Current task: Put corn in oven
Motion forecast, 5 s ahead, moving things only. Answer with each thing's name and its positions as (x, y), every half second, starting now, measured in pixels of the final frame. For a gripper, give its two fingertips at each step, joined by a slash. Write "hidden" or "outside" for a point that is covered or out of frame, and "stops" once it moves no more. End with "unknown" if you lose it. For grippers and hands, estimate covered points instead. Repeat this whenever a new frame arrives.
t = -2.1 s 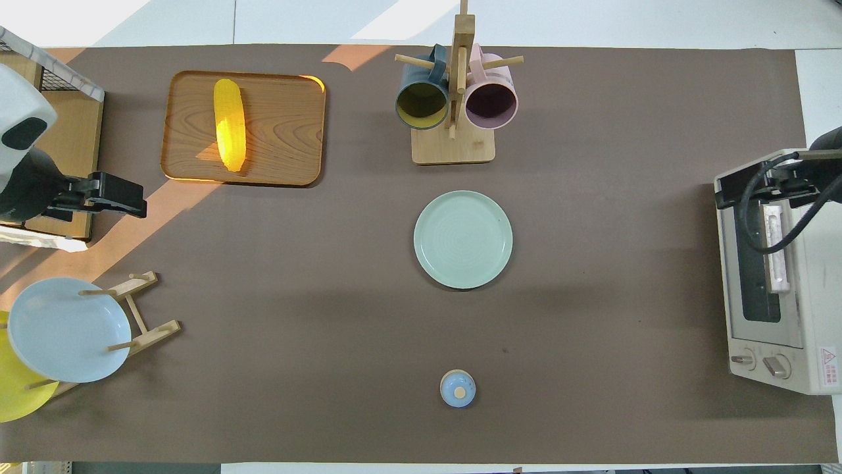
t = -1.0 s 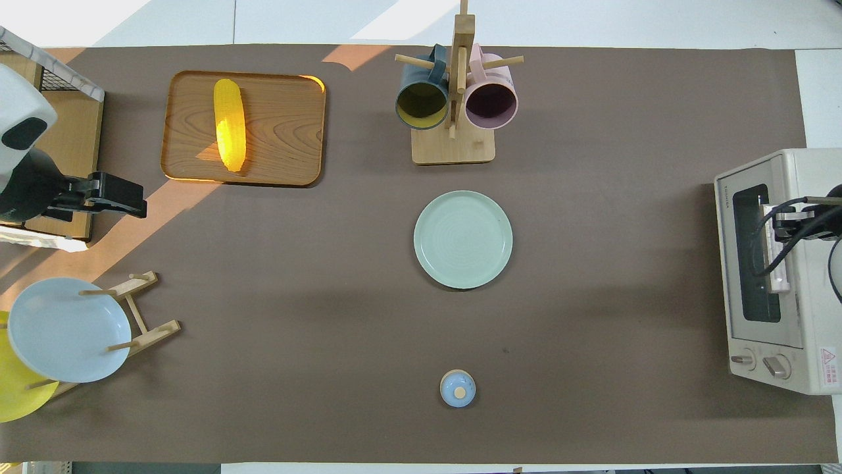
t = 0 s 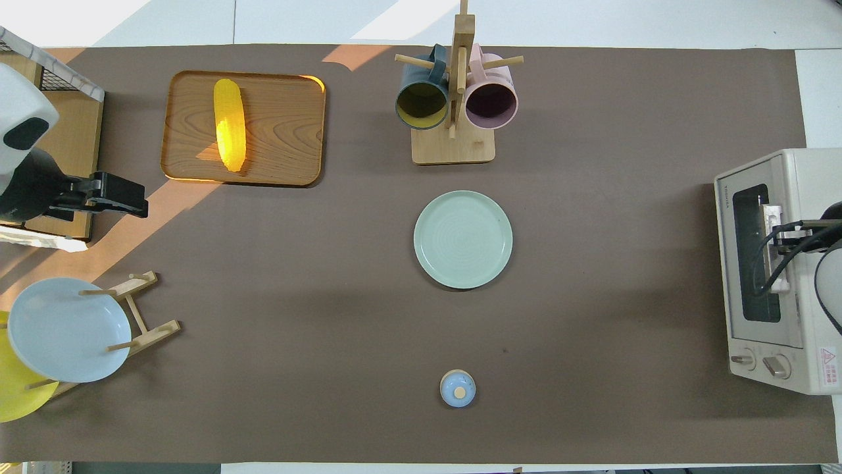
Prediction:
yellow corn cob: (230, 125) (230, 125) (230, 125) (230, 125) (230, 125) (230, 125) (230, 125) (232, 124) (233, 120) (249, 124) (313, 161)
oven door with glass window: (756, 250) (756, 250) (747, 251) (711, 254) (694, 256) (688, 257) stops
robot's left gripper: (139, 207)/(68, 211) (138, 205)/(67, 209) (138, 197)/(67, 202) (184, 168)/(124, 172) (227, 132)/(177, 134) (222, 118)/(176, 117) (249, 121)/(205, 120) (246, 122)/(214, 122) (249, 122)/(223, 121) (263, 116)/(234, 117) (335, 156)/(305, 157)
robot's right gripper: (785, 247)/(784, 247) (785, 253)/(784, 253) (772, 253)/(771, 253) (681, 252)/(680, 252) (645, 251)/(645, 251) (638, 252)/(637, 252) (631, 257)/(630, 257) (601, 249)/(600, 249) (613, 230)/(612, 230) (663, 262)/(663, 262) (677, 267)/(660, 266)

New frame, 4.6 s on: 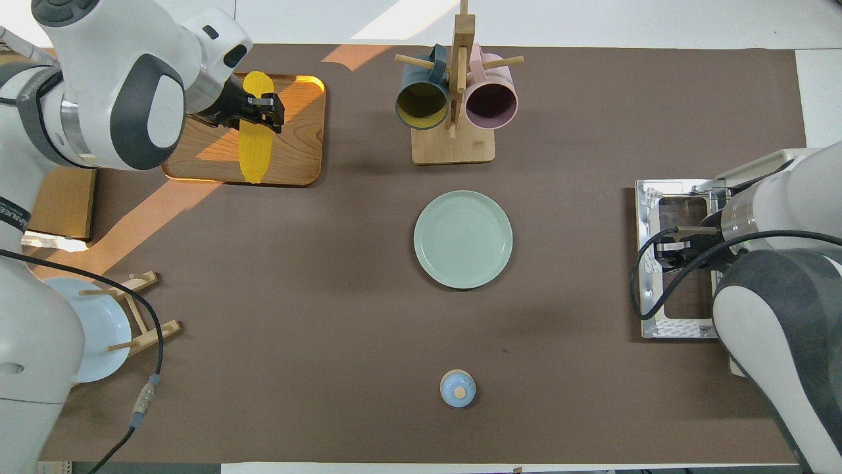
yellow corn cob: (257, 128) (330, 171) (401, 228) (456, 251) (462, 247) (459, 241) (458, 240) (458, 240) (458, 240) (463, 244) (478, 253)
robot's left gripper: (275, 124)/(246, 126) (349, 169)/(319, 169) (418, 224)/(388, 224) (468, 241)/(440, 241) (473, 238)/(444, 238) (451, 213)/(404, 217) (320, 151)/(267, 161) (217, 146)/(155, 154) (165, 194)/(93, 201) (166, 209)/(96, 213) (176, 205)/(108, 207)
robot's right gripper: (667, 266)/(667, 266) (683, 268)/(654, 266) (704, 268)/(643, 263) (704, 270)/(642, 266) (704, 271)/(643, 268) (700, 270)/(639, 268) (642, 236)/(584, 240) (478, 233)/(426, 240) (442, 250)/(395, 260) (434, 257)/(409, 262) (430, 262)/(427, 263)

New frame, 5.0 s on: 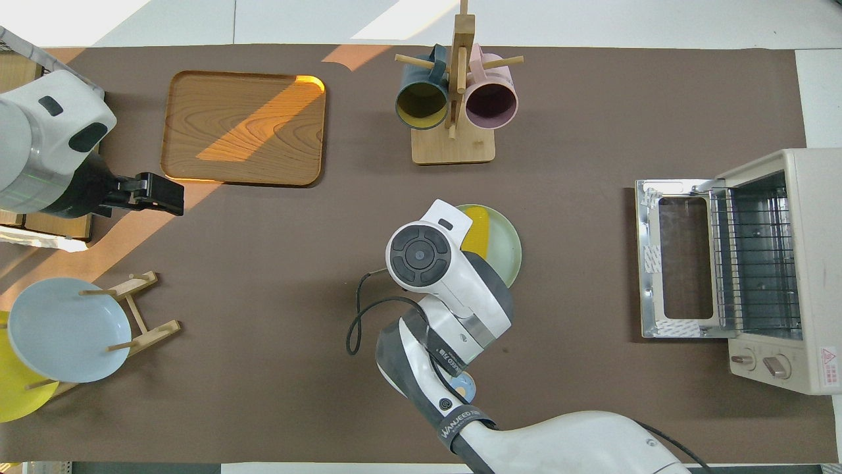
yellow corn cob: (475, 254) (548, 228) hidden hidden hidden hidden hidden (763, 261) (763, 261) (763, 261) (771, 261)
pale green plate: (472, 252) (536, 228) (643, 244) (721, 263) hidden hidden hidden (754, 261) stops
robot's right gripper: (429, 263)/(426, 263) (484, 235)/(483, 235) (607, 231)/(605, 231) (681, 252)/(680, 252) (702, 261)/(700, 261) (705, 263)/(696, 263) (705, 253)/(683, 254) (607, 243)/(607, 243) (613, 253)/(612, 253) (631, 251)/(630, 251) (637, 250)/(637, 250)

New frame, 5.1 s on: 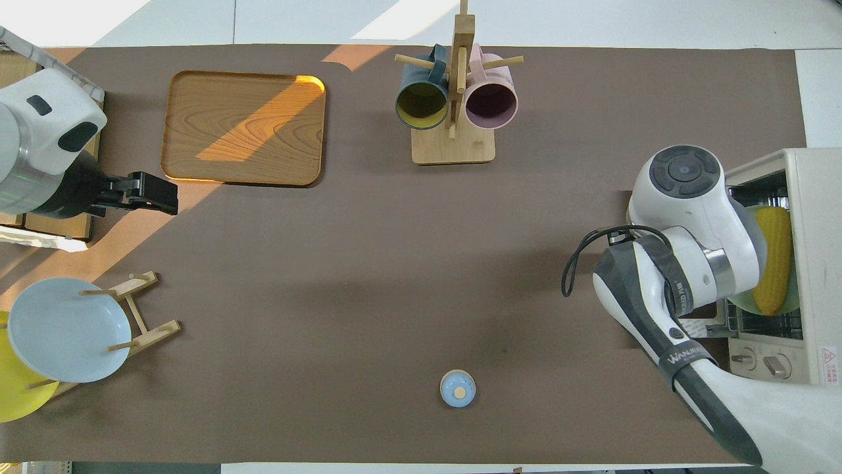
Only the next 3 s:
oven door with glass window: (685, 258) (746, 250) (755, 250) stops
robot's right gripper: (641, 249)/(640, 249) (754, 240)/(753, 240) (791, 236)/(761, 238) (768, 213)/(700, 223) (777, 213)/(709, 221) (784, 221)/(715, 229) (790, 224)/(720, 232)

